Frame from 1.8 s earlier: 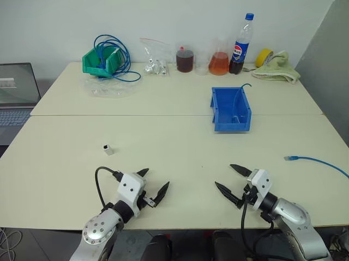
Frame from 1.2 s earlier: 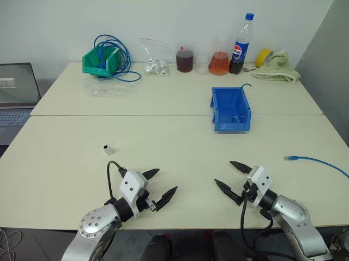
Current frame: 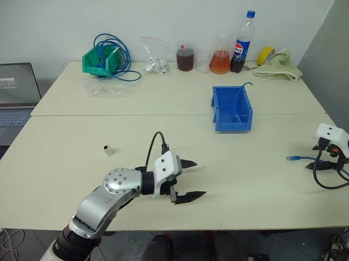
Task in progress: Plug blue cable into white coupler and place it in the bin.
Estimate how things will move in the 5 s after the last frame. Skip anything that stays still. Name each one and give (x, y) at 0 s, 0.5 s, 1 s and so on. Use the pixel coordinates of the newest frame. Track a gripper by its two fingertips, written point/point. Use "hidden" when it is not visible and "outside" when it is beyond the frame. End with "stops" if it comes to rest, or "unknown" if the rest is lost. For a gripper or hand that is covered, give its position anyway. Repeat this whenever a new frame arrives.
blue ethernet cable: (325, 165) (320, 166) (293, 167) (230, 173) (218, 172) (212, 174) (211, 174) (211, 175) (211, 175) (211, 175) (214, 176)
left gripper: (197, 164)/(206, 192) (193, 166)/(203, 193) (178, 175)/(187, 201) (147, 181)/(157, 204) (144, 179)/(154, 202) (147, 180)/(156, 203) (149, 175)/(158, 200) (154, 174)/(163, 197) (163, 172)/(171, 193) (169, 174)/(176, 190) (173, 180)/(176, 187)
right gripper: (312, 149)/(305, 167) (300, 158)/(298, 165) (272, 157)/(270, 160) (209, 170)/(208, 174) (197, 166)/(196, 170) (193, 170)/(191, 174) (189, 167)/(192, 182) (193, 167)/(195, 190) (203, 171)/(203, 198) (208, 173)/(207, 203) (207, 173)/(206, 203)

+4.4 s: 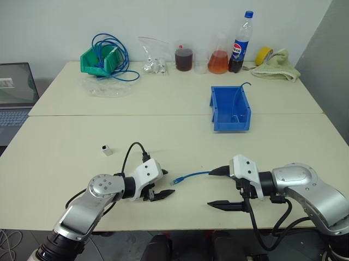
blue ethernet cable: (211, 175) (213, 176) (213, 172) (214, 149) (225, 142) (237, 144) (235, 142) (236, 142) (234, 142) (237, 141) (249, 138)
left gripper: (168, 172)/(176, 190) (172, 178)/(176, 188) (174, 179)/(177, 183) (178, 163)/(180, 166) (182, 161)/(185, 165) (186, 163)/(189, 167) (184, 162)/(187, 166) (185, 163)/(187, 167) (184, 165)/(187, 170) (182, 160)/(189, 174) (155, 146)/(173, 160)
right gripper: (208, 173)/(207, 203) (207, 173)/(206, 203) (208, 173)/(207, 204) (209, 174)/(203, 201) (208, 163)/(200, 178) (196, 153)/(189, 166) (194, 152)/(188, 164) (191, 154)/(188, 158) (189, 156)/(188, 159) (192, 156)/(190, 159) (203, 152)/(202, 155)

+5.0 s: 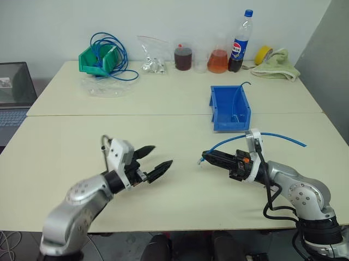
blue ethernet cable: (249, 138) (245, 138) (243, 135) (243, 134) (243, 134) (248, 134) (253, 136) (257, 138) (257, 139) (257, 137) (257, 136)
white coupler: (108, 150) (108, 150) (108, 150) (108, 150) (108, 150) (116, 157) (137, 161) (153, 161) (156, 160) (155, 161) (152, 161)
left gripper: (155, 146)/(173, 160) (104, 160)/(131, 160) (91, 156)/(117, 152) (91, 152)/(117, 149) (100, 150)/(115, 147) (110, 156)/(122, 155) (131, 159)/(142, 159) (148, 158)/(159, 159) (152, 157)/(163, 158) (147, 157)/(170, 160) (135, 158)/(160, 164)
right gripper: (203, 152)/(202, 155) (201, 152)/(199, 156) (198, 152)/(197, 156) (198, 151)/(197, 155) (199, 150)/(197, 154) (203, 152)/(201, 156) (207, 154)/(205, 158) (210, 156)/(209, 160) (211, 158)/(209, 162) (211, 156)/(209, 161) (210, 155)/(208, 159)

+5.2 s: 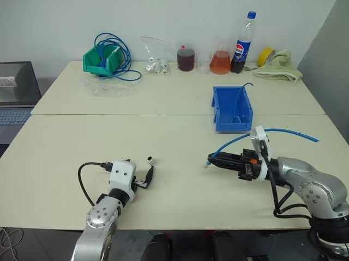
blue ethernet cable: (256, 135) (252, 135) (246, 136) (243, 138) (243, 138) (243, 138) (243, 136) (244, 137) (247, 137) stops
white coupler: (151, 162) (151, 162) (151, 162) (151, 162) (151, 162) (151, 161) (151, 160) (152, 161) (156, 164) stops
left gripper: (130, 159)/(153, 166) (122, 161)/(141, 171) (133, 154)/(139, 176) (143, 154)/(144, 176) (147, 153)/(148, 175) (151, 158)/(158, 177) (152, 155)/(161, 167) (153, 156)/(161, 160) (154, 159)/(165, 162) (153, 158)/(170, 162) (150, 158)/(173, 164)
right gripper: (209, 154)/(208, 159) (204, 157)/(202, 161) (199, 158)/(197, 162) (196, 160)/(195, 164) (197, 161)/(195, 165) (197, 161)/(195, 166) (196, 160)/(195, 165) (198, 160)/(196, 165) (200, 163)/(199, 167) stops

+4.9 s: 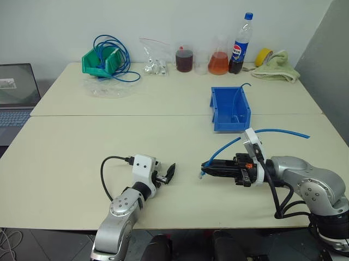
blue ethernet cable: (248, 138) (248, 138) (246, 138) (243, 138) (242, 139) (242, 140) (243, 140) (243, 139) (242, 138) (231, 138) (220, 140)
white coupler: (157, 166) (157, 166) (157, 166) (157, 166) (157, 166) (157, 166) (157, 166) (160, 168) (172, 166) (183, 168) (183, 168)
left gripper: (151, 158)/(175, 163) (145, 158)/(165, 168) (146, 158)/(162, 172) (146, 156)/(158, 173) (149, 150)/(155, 171) (158, 152)/(158, 175) (161, 158)/(159, 179) (164, 163)/(164, 176) (176, 164)/(177, 172) (185, 165)/(186, 174) (185, 166)/(186, 175)
right gripper: (202, 164)/(201, 169) (202, 164)/(201, 169) (200, 164)/(199, 169) (197, 165)/(196, 169) (196, 165)/(195, 169) (196, 166)/(196, 171) (197, 167)/(197, 172) (197, 166)/(197, 171) (195, 163)/(195, 168) (188, 158)/(187, 163) (183, 156)/(182, 161)

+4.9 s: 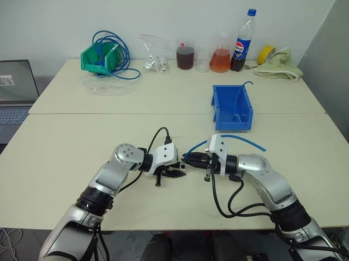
blue ethernet cable: (220, 140) (220, 143) (220, 144) (219, 146) (215, 144) (213, 147) (212, 147) (223, 140) (275, 86) (261, 93) (243, 96)
white coupler: (183, 168) (182, 168) (182, 168) (182, 169) (181, 170) (179, 171) (178, 172) (184, 170) (229, 109) (225, 117) (225, 118)
left gripper: (185, 166)/(187, 175) (185, 166)/(186, 175) (185, 166)/(186, 175) (184, 167)/(185, 176) (183, 167)/(184, 176) (182, 168)/(183, 177) (181, 169)/(182, 185) (166, 164)/(168, 181) (179, 139)/(185, 156) (190, 125)/(200, 140) (193, 122)/(204, 137)
right gripper: (183, 155)/(182, 160) (183, 158)/(182, 164) (183, 158)/(182, 164) (182, 160)/(181, 166) (181, 162)/(179, 167) (178, 163)/(178, 168) (178, 164)/(177, 169) (185, 158)/(184, 163) (234, 99)/(232, 102) (230, 101)/(228, 104) (244, 91)/(233, 96)

